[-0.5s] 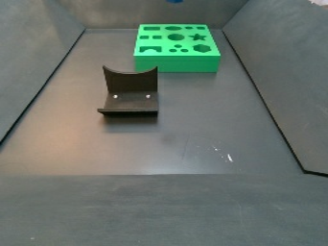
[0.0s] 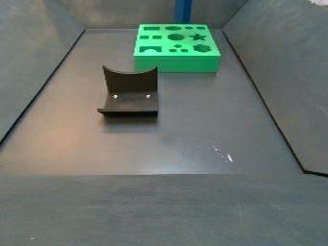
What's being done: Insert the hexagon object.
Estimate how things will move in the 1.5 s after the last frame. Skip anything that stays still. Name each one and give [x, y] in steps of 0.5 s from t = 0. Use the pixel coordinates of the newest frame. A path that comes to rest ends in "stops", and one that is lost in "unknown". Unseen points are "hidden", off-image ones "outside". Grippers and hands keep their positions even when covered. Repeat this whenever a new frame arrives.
blue hexagonal peg: [183, 10] [190, 18] [197, 22] [200, 23]

